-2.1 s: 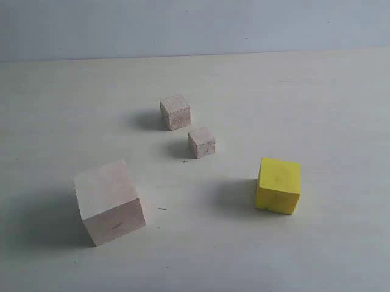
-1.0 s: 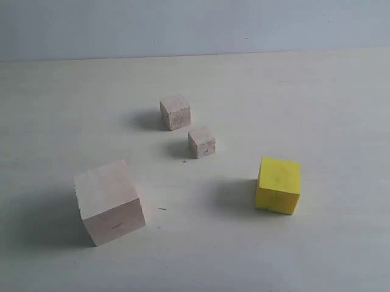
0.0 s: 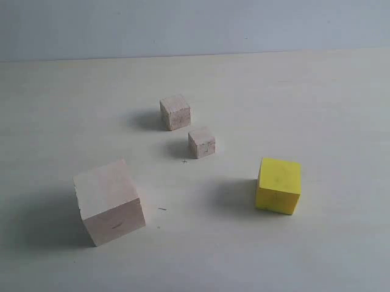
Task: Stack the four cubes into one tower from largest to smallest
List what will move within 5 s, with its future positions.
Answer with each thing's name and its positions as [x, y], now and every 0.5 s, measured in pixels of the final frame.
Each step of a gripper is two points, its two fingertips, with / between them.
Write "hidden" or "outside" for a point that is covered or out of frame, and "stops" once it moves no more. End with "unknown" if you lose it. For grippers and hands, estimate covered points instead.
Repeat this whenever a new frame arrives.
large wooden cube: [109, 203] [109, 203] [109, 203] [109, 203] [109, 203] [109, 203] [109, 203] [109, 203] [121, 195] [150, 183] [166, 184]
robot's left gripper: outside outside outside outside outside [17, 87]/[17, 87] [27, 162]/[28, 162] [52, 219]/[53, 219] [95, 211]/[95, 211] [129, 176]/[129, 176] [145, 181]/[146, 181]
robot's right gripper: outside outside outside outside [331, 117]/[332, 117] [331, 118]/[331, 118] [329, 124]/[329, 124] [330, 131]/[331, 131] [331, 132]/[331, 132] [330, 132]/[331, 132] [330, 135]/[330, 135]

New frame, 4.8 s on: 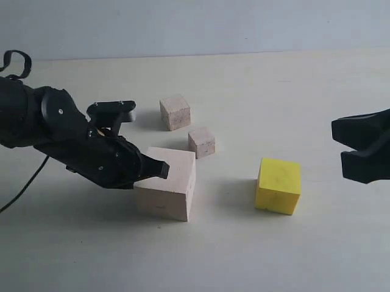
large wooden cube: [166, 184] [166, 184] [167, 178] [170, 167] [171, 162] [172, 160] [172, 157] [172, 154] [172, 153] stops
robot's left gripper: [145, 186]/[146, 186] [133, 214]/[133, 214] [174, 205]/[175, 205] [171, 191]/[171, 191] [175, 184]/[175, 184] [187, 181]/[187, 181] [187, 172]/[188, 172] [186, 173]/[186, 173] [177, 170]/[178, 170] [172, 171]/[173, 171] [175, 164]/[175, 164]
robot's right gripper: [330, 133]/[330, 133] [330, 138]/[330, 138] [330, 139]/[330, 139] stops

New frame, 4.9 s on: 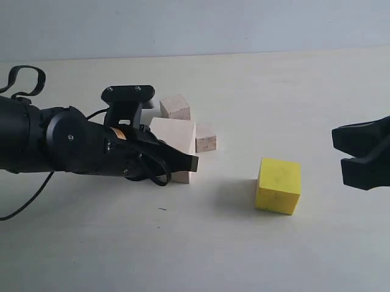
robot's left gripper: [175, 164]/[175, 164] [181, 165]/[182, 165] [183, 157]/[183, 157] [183, 153]/[183, 154] [188, 156]/[188, 156] [190, 156]/[190, 156] [182, 162]/[183, 162] [177, 161]/[178, 161] [176, 161]/[177, 161] [170, 158]/[171, 158] [96, 105]/[97, 105]

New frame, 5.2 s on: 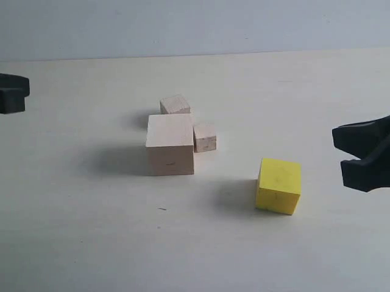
yellow cube: [278, 186] [278, 186] [278, 186] [278, 186] [278, 186] [278, 186] [278, 186] [278, 186] [278, 186] [273, 146] [211, 74]
robot's left gripper: [30, 87]/[31, 87] [29, 102]/[29, 102] [35, 128]/[35, 128] [33, 138]/[34, 138] [33, 139]/[34, 139] [37, 140]/[37, 140] stops
robot's right gripper: [331, 141]/[331, 141] [328, 146]/[328, 146] [310, 126]/[311, 126] [259, 147]/[301, 140] [259, 156]/[310, 161] [252, 159]/[299, 167] [259, 163]/[310, 169] [258, 161]/[308, 167] [254, 177]/[303, 183] [259, 180]/[299, 183] [186, 71]/[230, 77]

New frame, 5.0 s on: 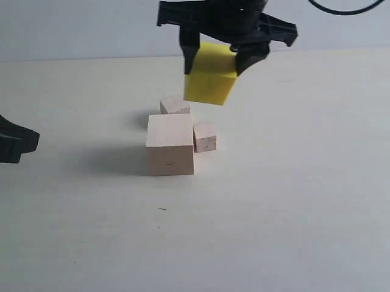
yellow cube: [211, 74] [182, 92] [172, 102] [175, 106] [174, 107] [174, 111] [174, 116] [173, 117] [172, 118] [168, 119] [166, 119]
robot's right gripper: [186, 71]/[230, 77] [150, 90]/[191, 93] [150, 101]/[191, 103] [156, 107]/[195, 108] [155, 107]/[194, 108] [155, 114]/[193, 115] [155, 114]/[193, 115] [155, 114]/[193, 115] [152, 114]/[196, 116] [149, 114]/[194, 117] [146, 115]/[191, 119]

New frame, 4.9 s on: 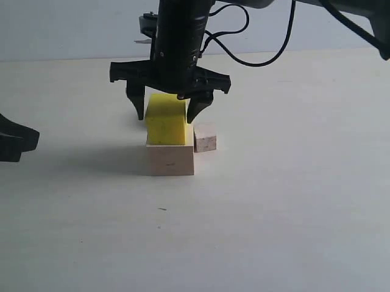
robot's left gripper: [37, 141]/[37, 141] [37, 141]/[37, 141] [37, 140]/[38, 140] [37, 138]/[38, 139] [53, 136]/[53, 136] [110, 115]/[111, 115] [134, 114]/[134, 114] [139, 116]/[139, 116] [143, 120]/[143, 120] [145, 117]/[145, 118] [147, 117]/[147, 118]
robot's right gripper: [144, 116]/[189, 120] [149, 115]/[194, 117] [141, 75]/[189, 78] [171, 60]/[180, 59] [222, 8]/[222, 8] [291, 47]/[291, 47] [329, 87]/[330, 87] [337, 111]/[337, 111] [334, 109]/[334, 109] stops

